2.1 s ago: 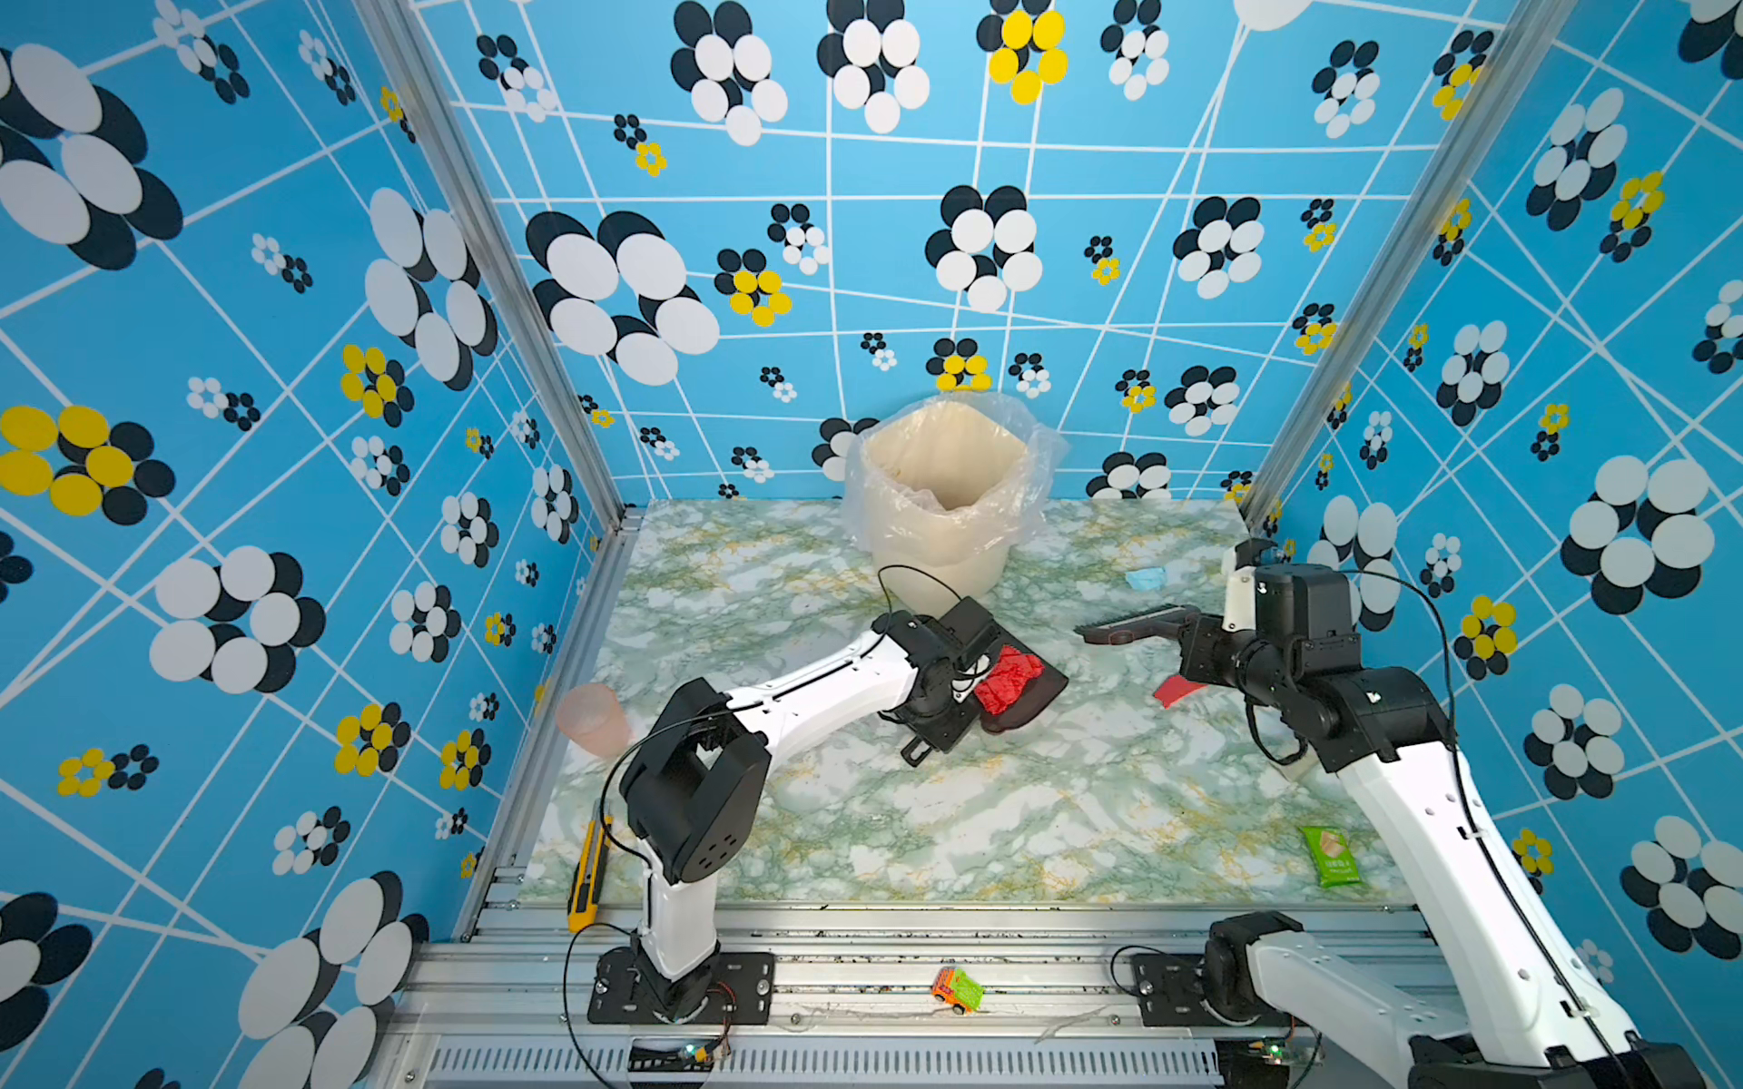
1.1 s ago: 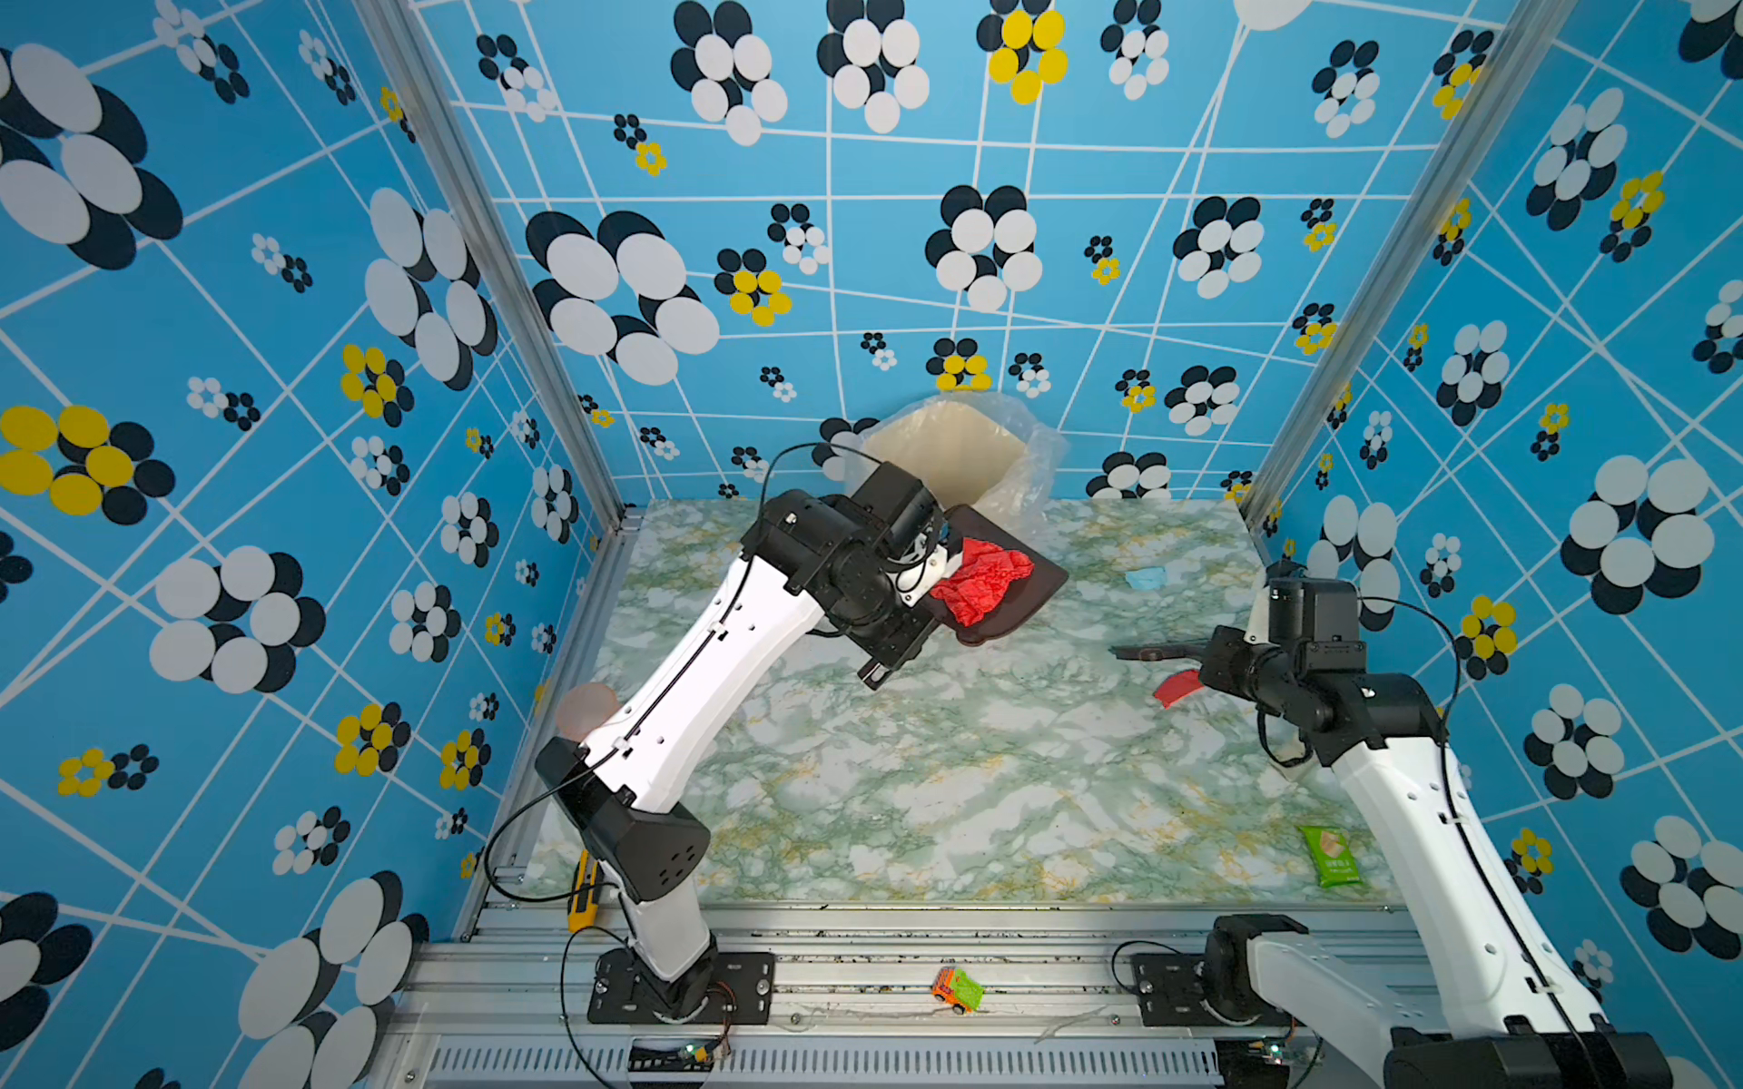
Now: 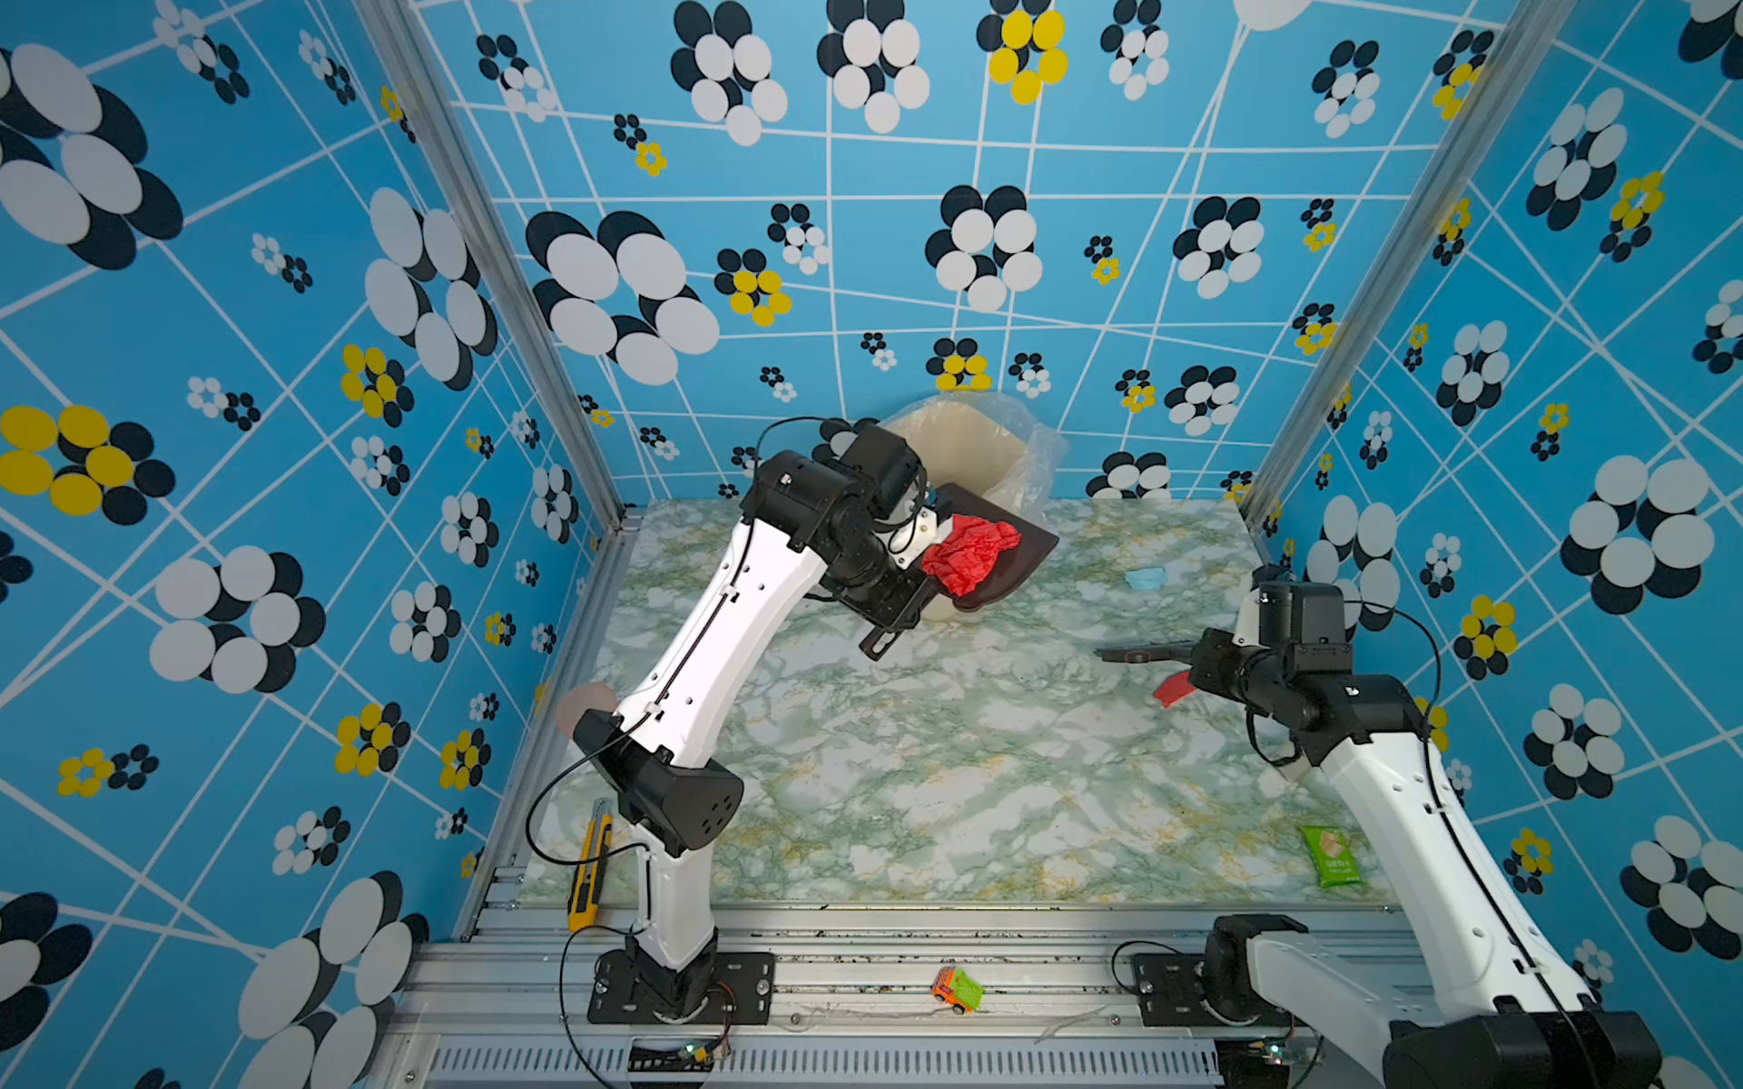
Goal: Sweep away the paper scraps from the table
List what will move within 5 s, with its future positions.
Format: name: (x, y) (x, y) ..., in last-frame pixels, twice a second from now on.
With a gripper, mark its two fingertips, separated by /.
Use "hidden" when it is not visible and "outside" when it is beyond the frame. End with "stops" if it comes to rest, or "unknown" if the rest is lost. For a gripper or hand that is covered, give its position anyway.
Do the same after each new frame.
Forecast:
dark brown dustpan: (972, 555) (986, 515) (997, 498) (994, 479) (994, 463) (993, 450) (1001, 438) (1011, 422) (1004, 437) (1007, 421) (1005, 407)
large crumpled red paper: (967, 553) (978, 515) (986, 495) (983, 474) (972, 460) (969, 446) (977, 434) (989, 422) (987, 435) (990, 423) hidden
robot's left gripper: (897, 612)/(915, 623) (916, 580)/(934, 589) (933, 566)/(950, 572) (938, 548)/(955, 552) (949, 532)/(965, 533) (955, 520)/(969, 518) (973, 508)/(985, 504) (986, 495)/(995, 489) (986, 504)/(993, 496) (987, 490)/(993, 480) (993, 481)/(996, 470)

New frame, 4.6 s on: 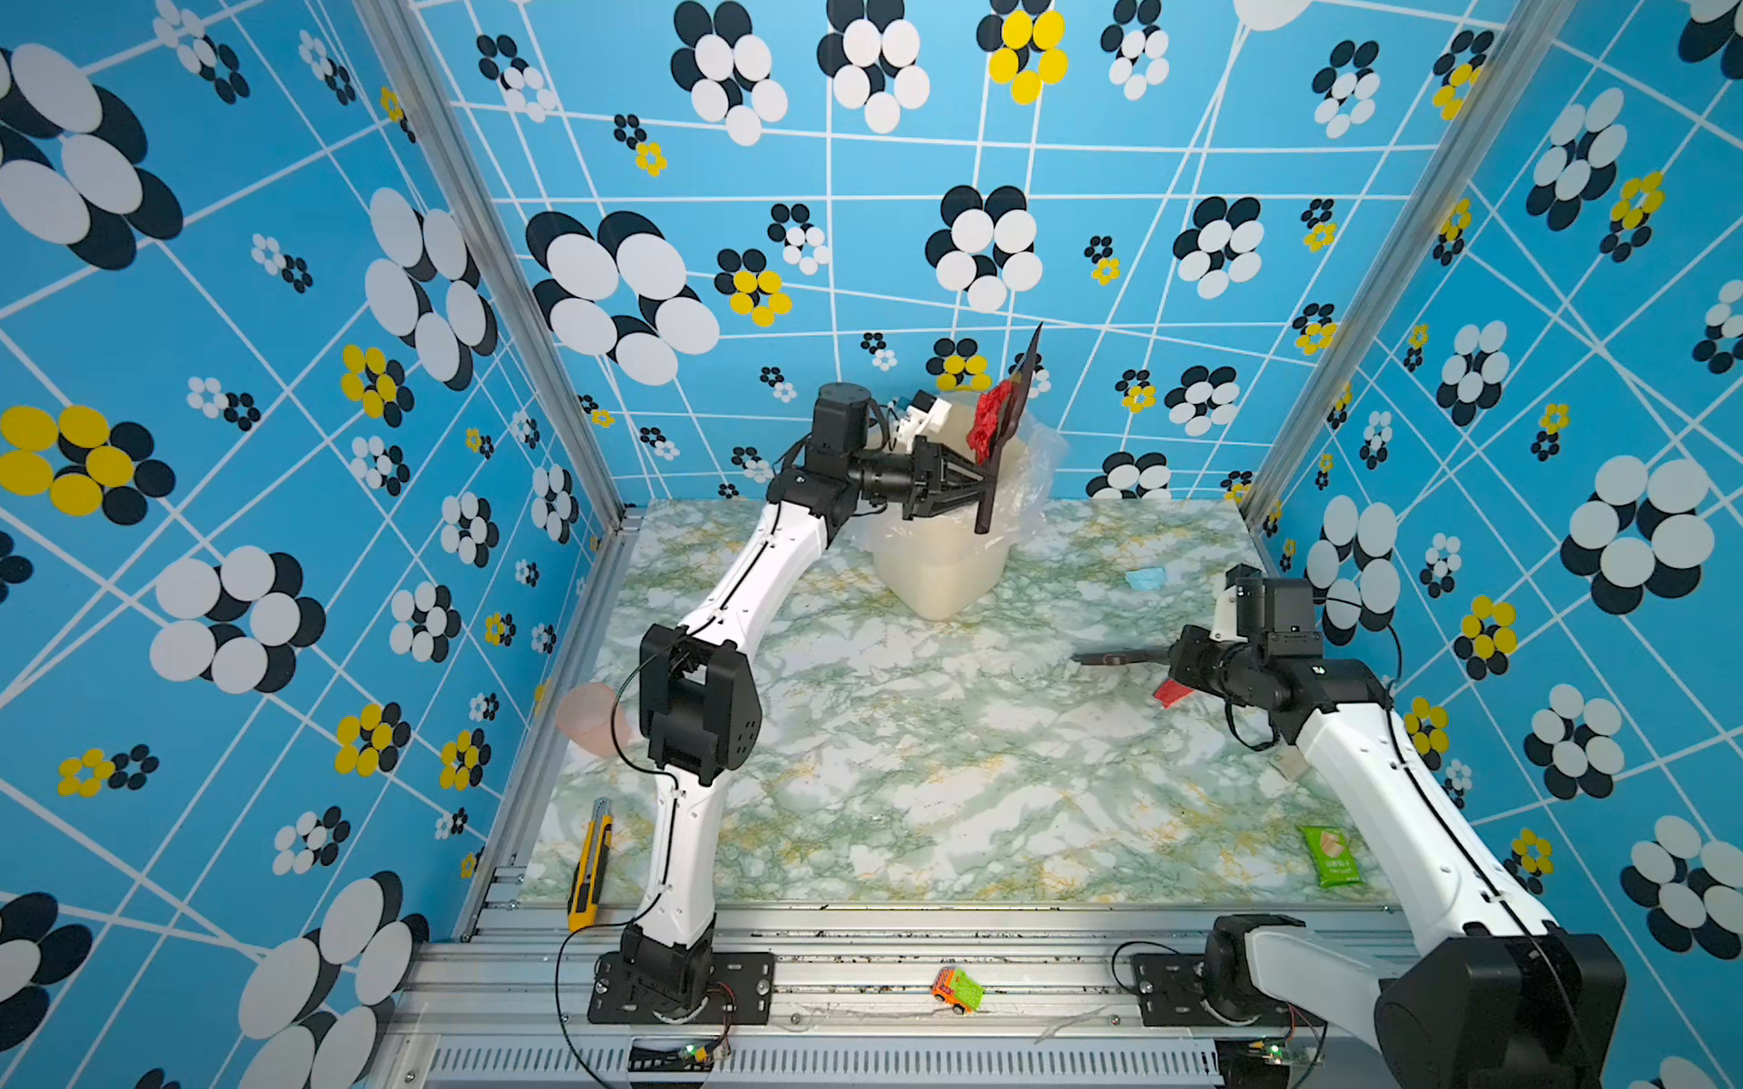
dark brown dustpan: (1008, 417) (1004, 405) (1002, 400) (991, 430) (1024, 512) (1015, 510) (1019, 517) (1040, 563) (1044, 625) (1040, 685) (1020, 731)
dark hand brush: (1138, 656) (1138, 656) (1149, 648) (1207, 651) (1217, 681) (1199, 683) (1168, 666) (1159, 632) (1186, 589) (1188, 581) (1172, 605)
small red paper scrap: (1179, 686) (1179, 686) (1179, 686) (1179, 686) (1179, 686) (1170, 677) (1131, 653) (1099, 644) stops
robot's left gripper: (989, 488)/(994, 478) (993, 479)/(995, 467) (988, 475)/(990, 464) (974, 506)/(985, 500) (973, 575)/(990, 582) (950, 576)/(967, 586) (950, 575)/(968, 586) (964, 638)/(980, 652) (970, 677)/(985, 692) (963, 727)/(977, 742) (949, 760)/(962, 775)
robot's right gripper: (1179, 654)/(1179, 654) (1179, 654)/(1179, 654) (1190, 650)/(1190, 650) (1248, 656)/(1248, 656) (1259, 678)/(1259, 678) (1232, 680)/(1232, 680) (1198, 664)/(1198, 664) (1196, 642)/(1196, 642) (1228, 579)/(1228, 579) (1220, 574)/(1220, 574) (1204, 607)/(1204, 607)

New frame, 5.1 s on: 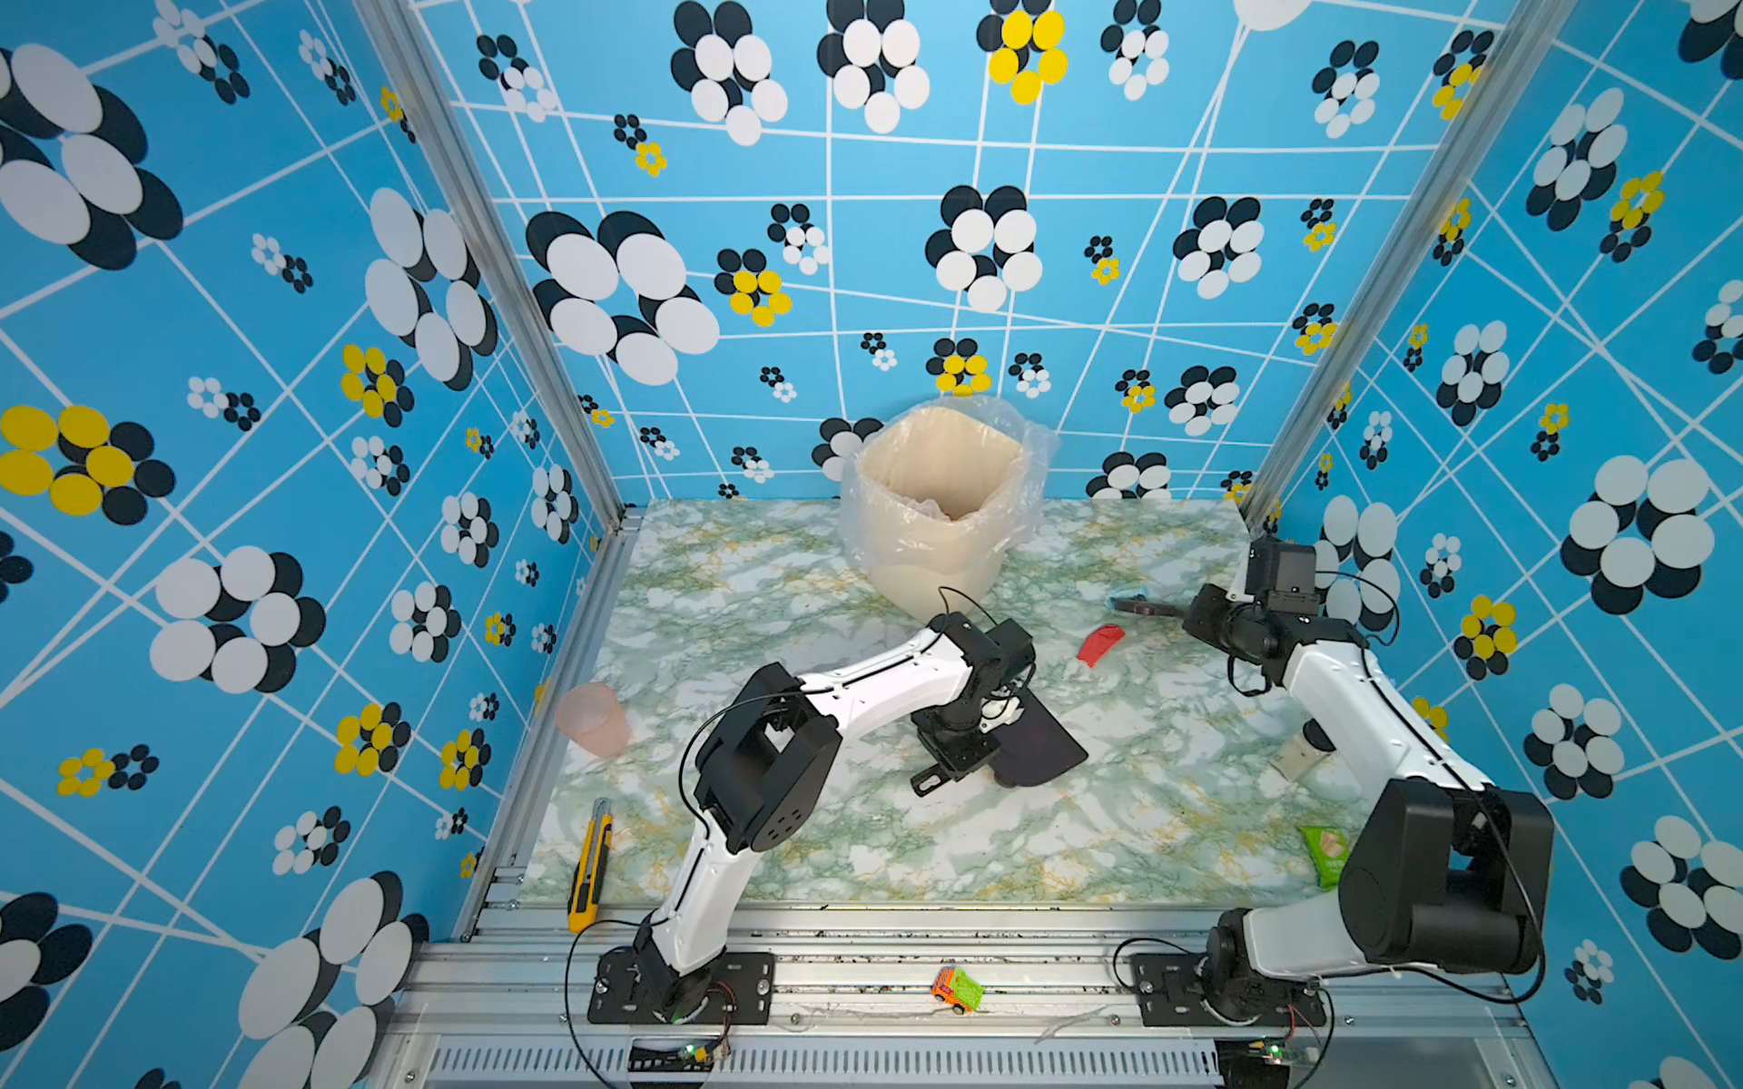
dark hand brush: (1168, 610) (1133, 662) (1144, 634) (1117, 651) (1188, 664) (1149, 702) (1133, 700) (1114, 672) (1095, 672) (1111, 645) (1127, 618)
small red paper scrap: (1098, 643) (1079, 705) (1089, 716) (1095, 719) (1098, 721) (1076, 721) (1032, 724) stops
light blue paper scrap: (1122, 604) (1081, 664) (1076, 670) (1073, 689) (1073, 689) (1054, 692) (1043, 689) (1041, 687) (1035, 686) (1043, 667) (1051, 647)
robot's right gripper: (1199, 615)/(1199, 615) (1173, 662)/(1173, 662) (1183, 633)/(1183, 633) (1156, 646)/(1156, 646) (1233, 658)/(1233, 658) (1195, 692)/(1195, 692) (1182, 689)/(1182, 689) (1175, 623)/(1175, 623) (1136, 674)/(1136, 674) (1173, 658)/(1173, 658) (1185, 619)/(1185, 619)

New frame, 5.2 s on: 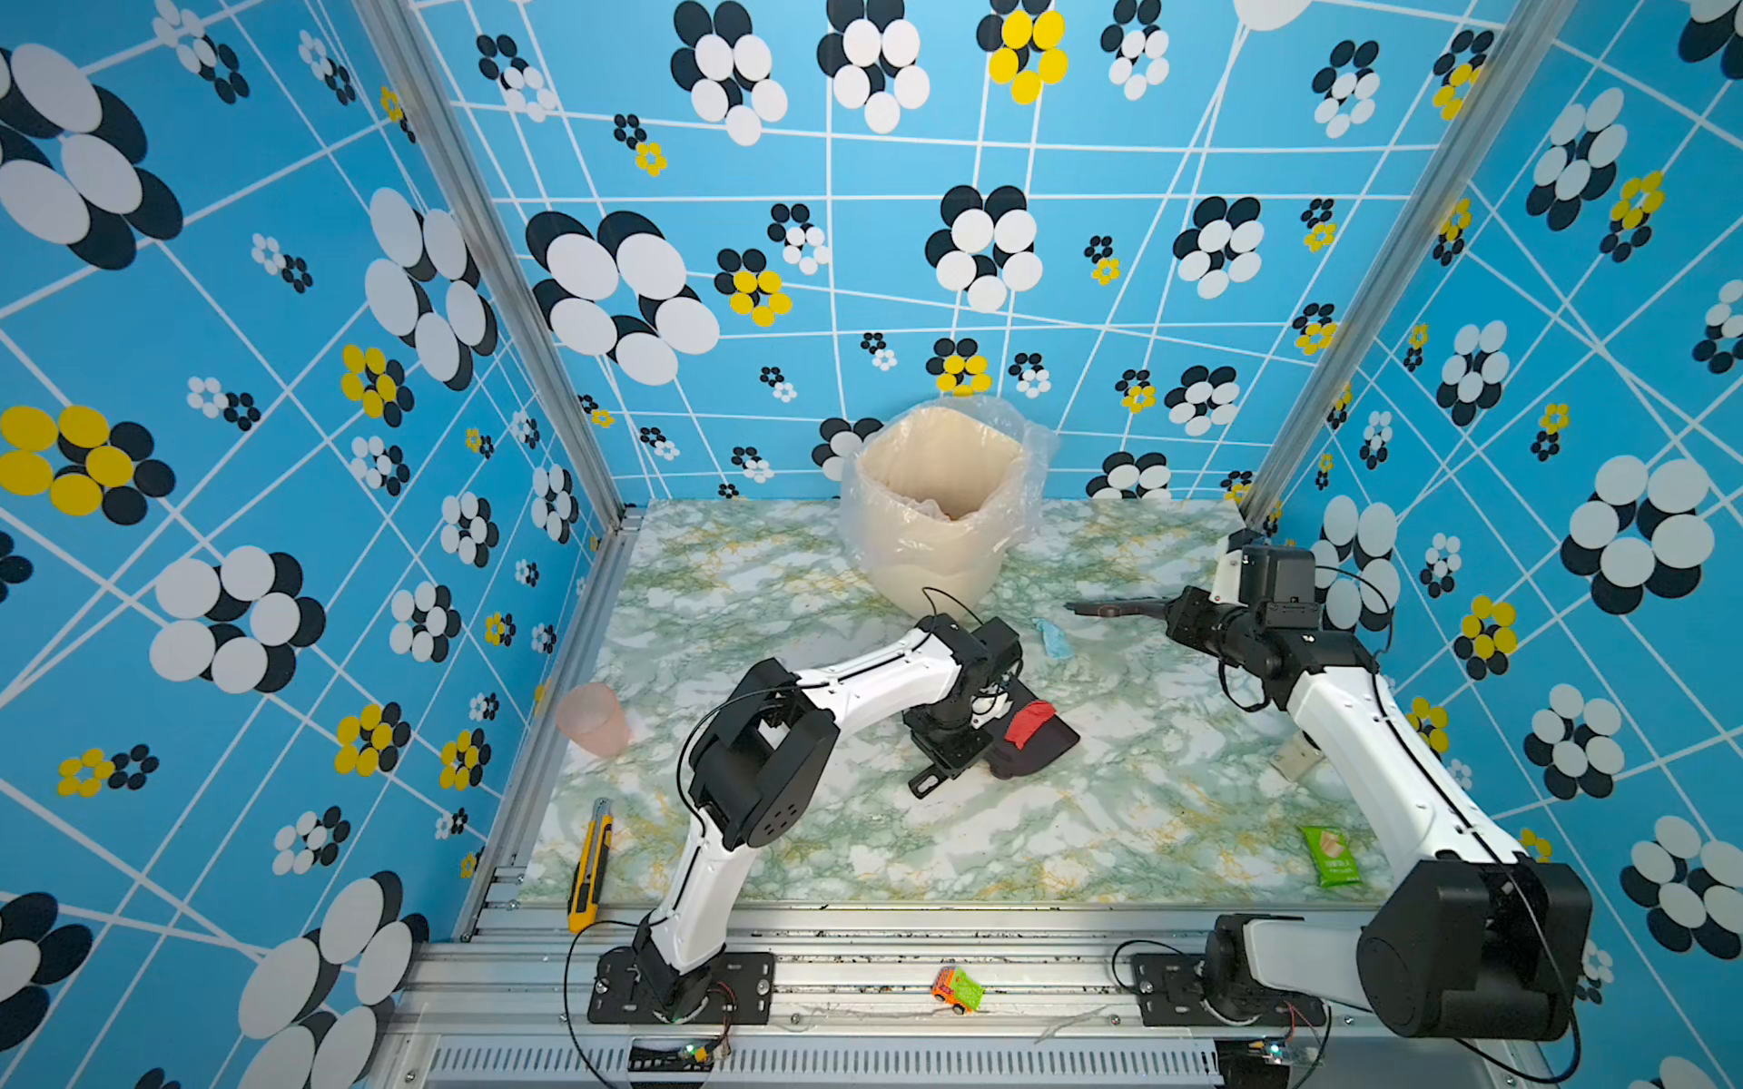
dark brown dustpan: (1010, 738) (1013, 732) (1005, 721) (1010, 704) (1013, 683) (1011, 651) (1000, 608) (947, 540) (882, 504) (851, 481) (858, 456)
dark hand brush: (1133, 607) (1095, 632) (1076, 681) (1122, 635) (1166, 605) (1185, 605) (1178, 616) (1168, 629) (1157, 638) stops
small red paper scrap: (1029, 721) (1032, 719) (1040, 727) (1052, 715) (1061, 697) (1066, 666) (1059, 624) (1004, 546) (935, 500) (901, 471) (907, 444)
light blue paper scrap: (1054, 640) (1043, 645) (1013, 711) (1022, 700) (1026, 683) (1024, 652) (1011, 610) (958, 539) (891, 499) (862, 473) (867, 448)
robot's left gripper: (942, 763)/(956, 776) (946, 759)/(960, 772) (941, 750)/(956, 761) (944, 748)/(959, 760) (951, 724)/(965, 736) (937, 703)/(953, 717) (924, 668)/(941, 682) (879, 605)/(898, 615) (824, 570)/(845, 576) (802, 554)/(823, 558) (817, 529)/(838, 531)
robot's right gripper: (1173, 610)/(1173, 610) (1130, 636)/(1130, 636) (1113, 680)/(1113, 680) (1134, 651)/(1134, 651) (1231, 612)/(1231, 612) (1227, 621)/(1227, 621) (1223, 627)/(1223, 627) (1212, 640)/(1212, 640) (1199, 644)/(1199, 644) stops

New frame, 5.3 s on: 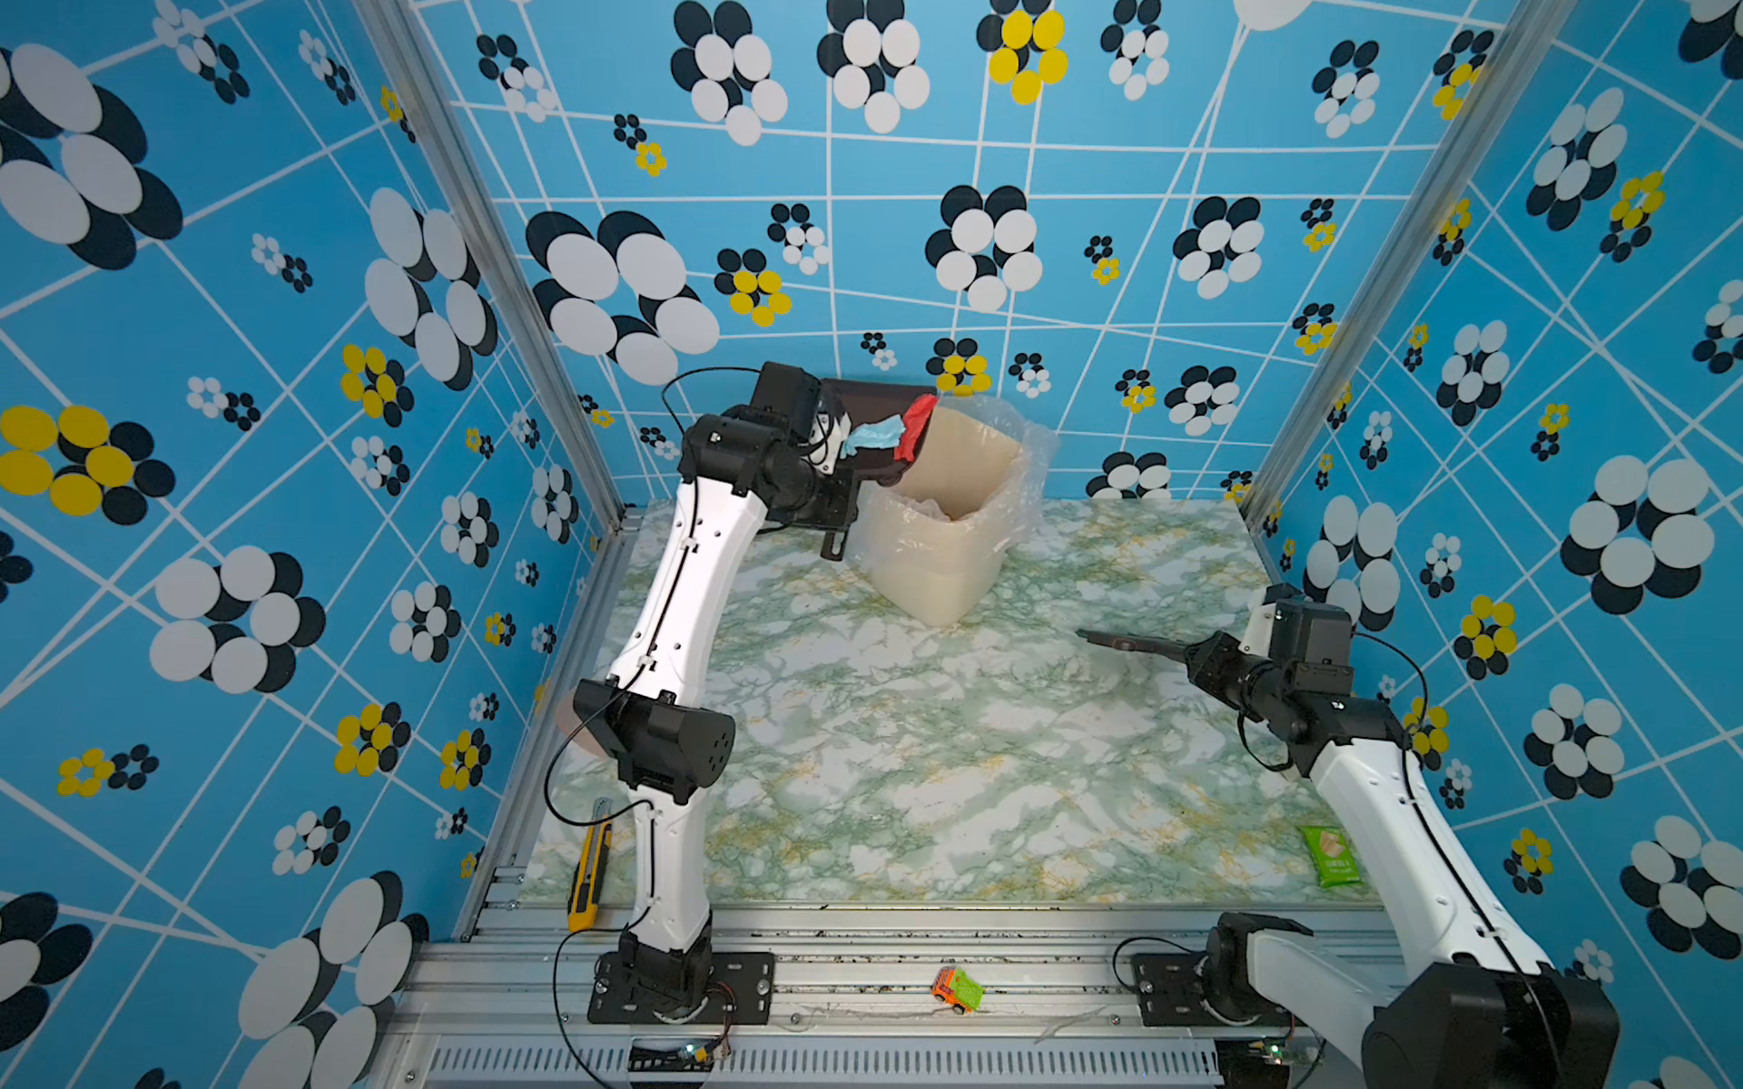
dark brown dustpan: (866, 441) (896, 436) (923, 449) (956, 446) (982, 438) (1001, 429) (1012, 418) (1008, 402) (1007, 375) (1001, 371) (965, 410)
small red paper scrap: (915, 427) (934, 433) (956, 452) (972, 447) (974, 443) (989, 437) (999, 428) (976, 466) (953, 512) stops
light blue paper scrap: (874, 433) (888, 446) (910, 468) (938, 466) (955, 463) (972, 460) (986, 452) (983, 457) hidden hidden hidden
robot's left gripper: (836, 513)/(856, 514) (867, 509)/(886, 510) (892, 521)/(910, 522) (925, 517)/(942, 517) (956, 519)/(972, 517) (980, 498)/(994, 495) (1004, 489)/(1013, 481) (997, 482)/(1003, 472) (1004, 458)/(1007, 447) (1000, 455)/(1002, 444) (956, 478)/(967, 473)

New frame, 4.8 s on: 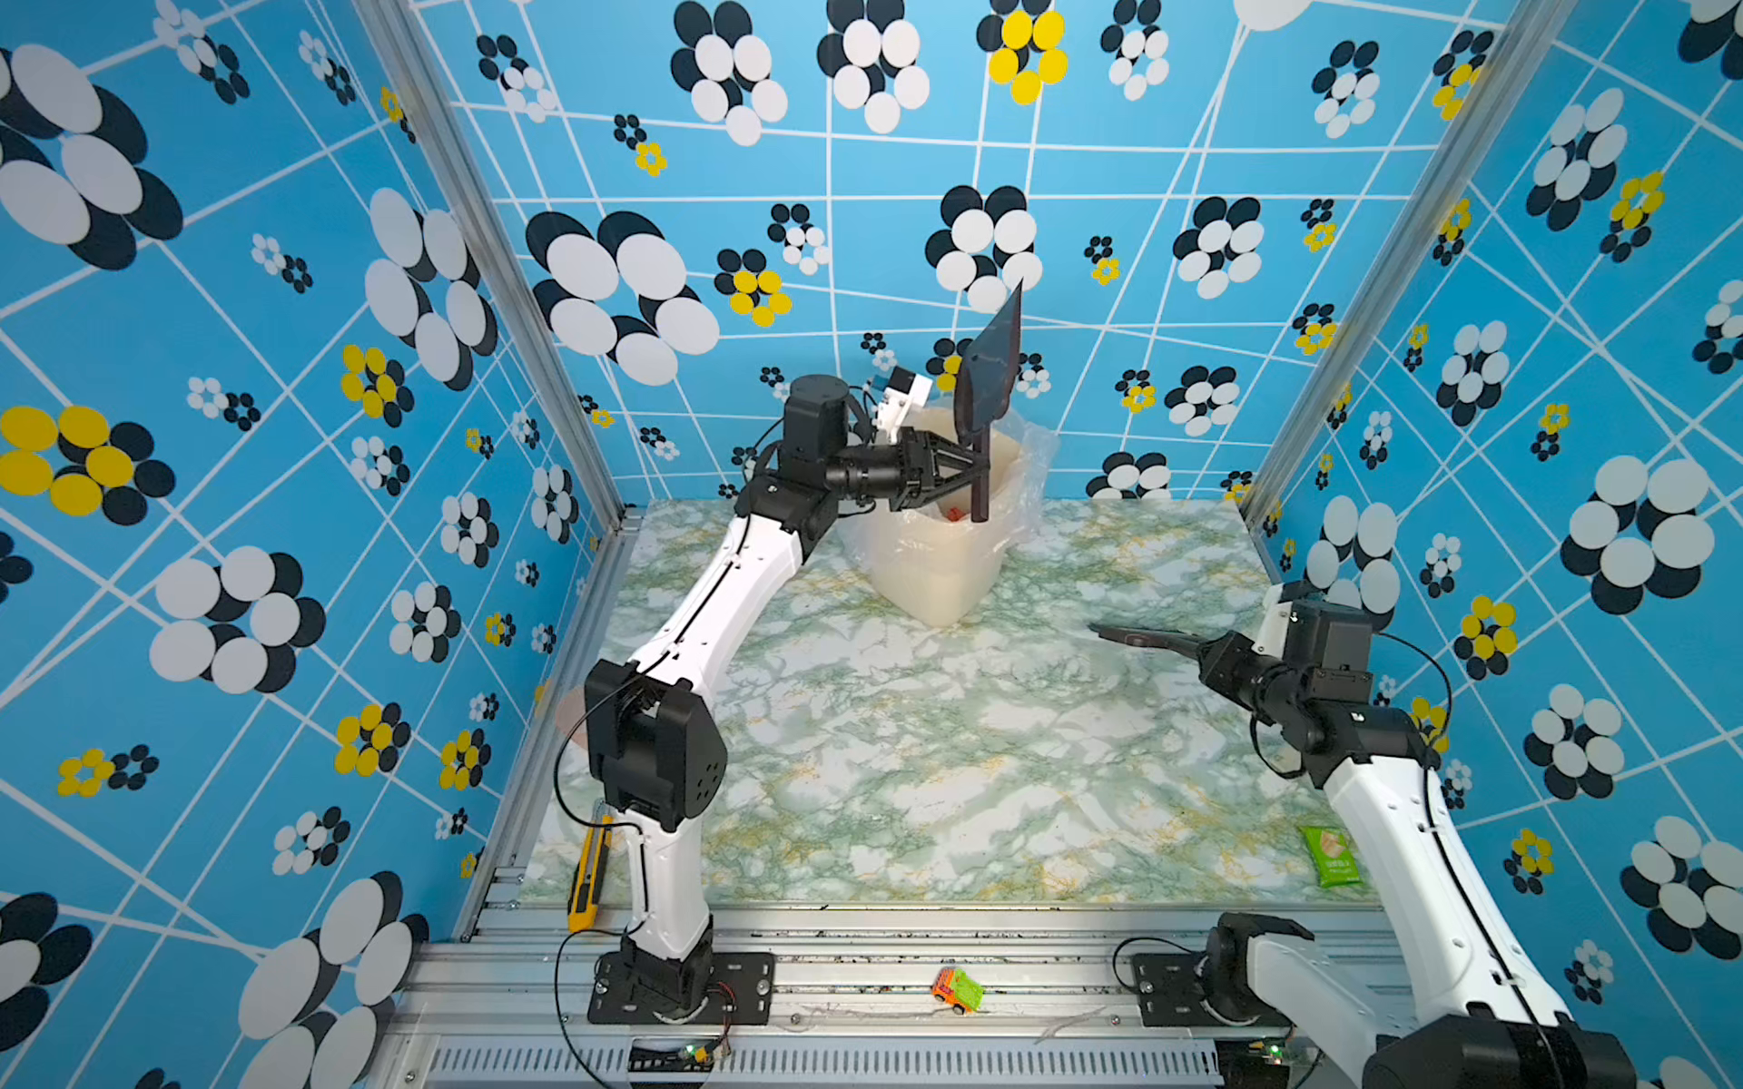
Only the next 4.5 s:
dark brown dustpan: (986, 384) (934, 449) (889, 537) (877, 630) (893, 677) (909, 709) (918, 720) stops
dark hand brush: (1163, 640) (1160, 615) (1129, 607) (1102, 627) (1066, 654) (1038, 663) (1010, 677) (995, 683) stops
robot's left gripper: (980, 470)/(987, 462) (914, 531)/(930, 530) (859, 617)/(879, 624) (834, 703)/(853, 710) (856, 744)/(875, 750) (866, 775)/(883, 781) (881, 761)/(909, 774) (873, 744)/(933, 773) (876, 708)/(939, 737) (812, 650)/(880, 669)
robot's right gripper: (1207, 652)/(1207, 652) (1210, 630)/(1210, 630) (1188, 615)/(1188, 615) (1167, 634)/(1167, 634) (1116, 662)/(1116, 662) (1107, 667)/(1107, 667) (1050, 689)/(1050, 689) (1051, 701)/(1069, 697) (1081, 693)/(1117, 689) (1142, 666)/(1186, 667)

